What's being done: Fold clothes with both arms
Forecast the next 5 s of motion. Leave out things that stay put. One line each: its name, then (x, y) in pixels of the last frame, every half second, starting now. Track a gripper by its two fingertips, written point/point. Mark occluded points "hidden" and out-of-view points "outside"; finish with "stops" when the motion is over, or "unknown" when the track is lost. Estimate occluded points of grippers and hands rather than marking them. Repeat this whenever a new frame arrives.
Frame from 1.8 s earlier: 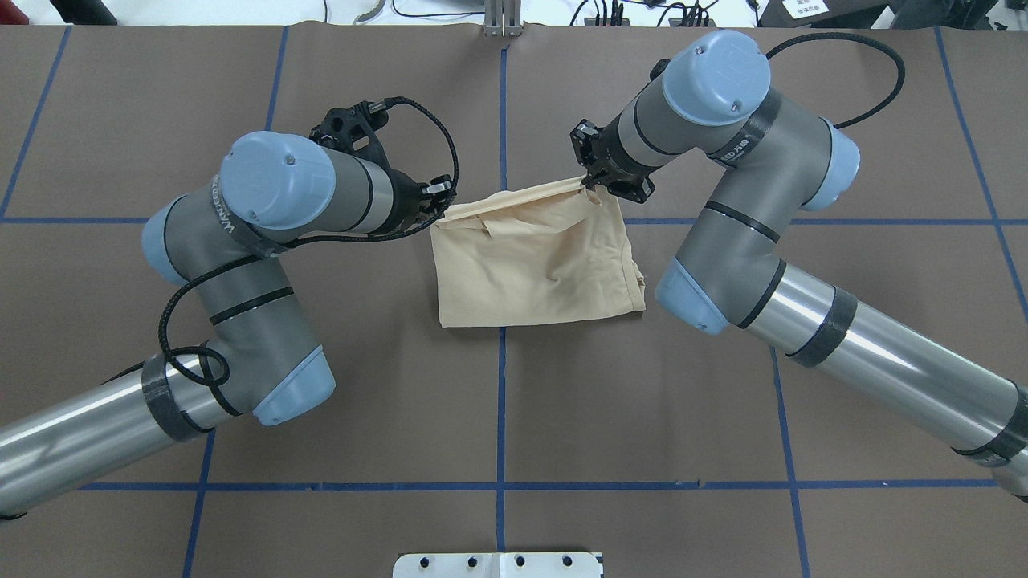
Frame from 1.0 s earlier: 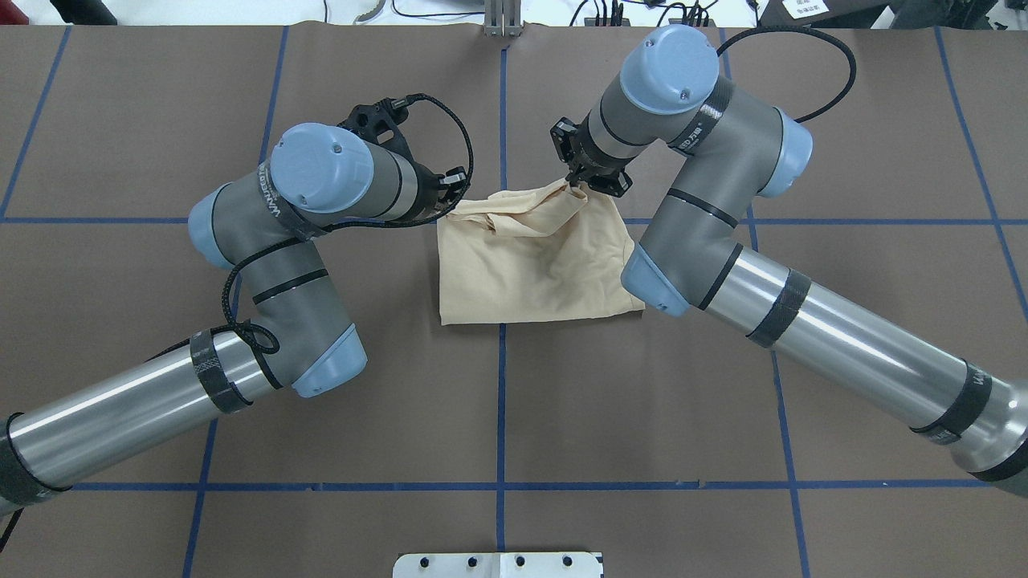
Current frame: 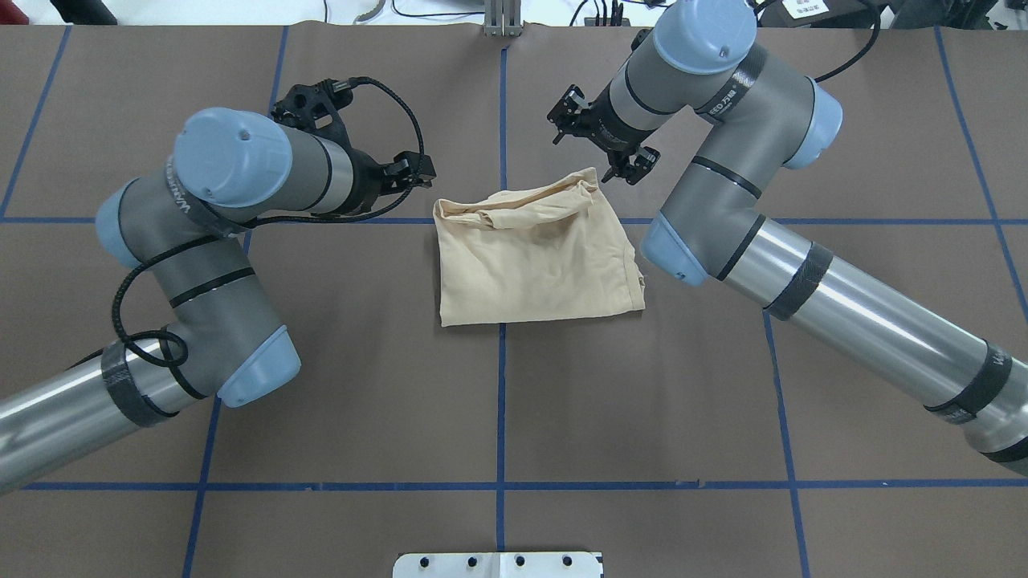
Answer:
robot's left gripper: (372, 203)/(427, 181) (301, 184)/(361, 166) (272, 181)/(332, 165) (258, 179)/(318, 163) (248, 182)/(308, 165) (244, 182)/(304, 165) (206, 163)/(267, 148) (111, 134)/(177, 129) (83, 111)/(152, 106) (68, 157)/(135, 153) outside
robot's right gripper: (561, 145)/(602, 177) (525, 209)/(579, 234) (514, 249)/(572, 258) (501, 240)/(557, 246) (490, 194)/(544, 201) (476, 154)/(531, 160) (510, 126)/(568, 131) (656, 106)/(718, 109) (801, 139)/(865, 142) (861, 177)/(928, 183) (974, 167)/outside

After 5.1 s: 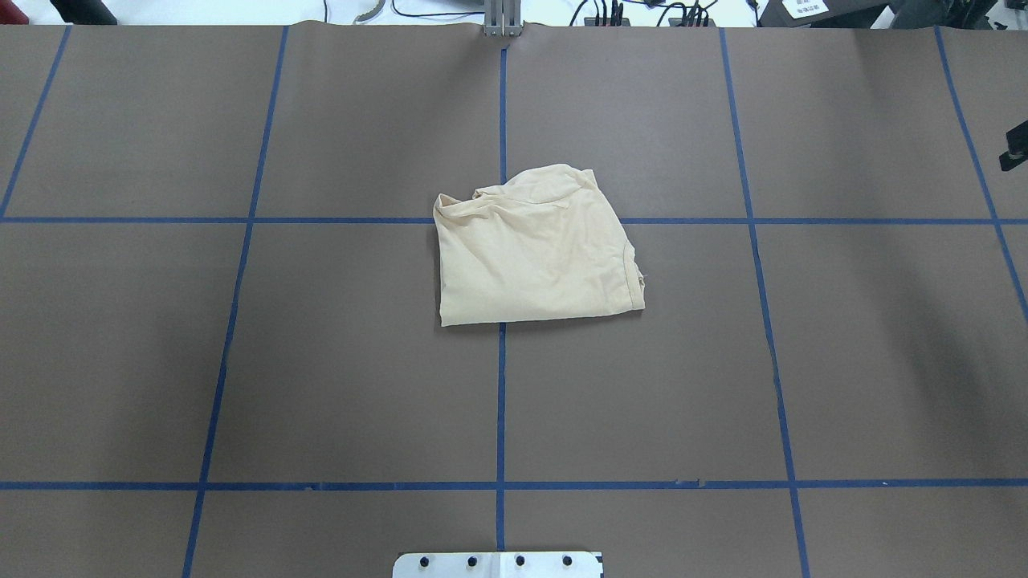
robot's right gripper: (1001, 167)/outside outside outside outside outside outside outside stops

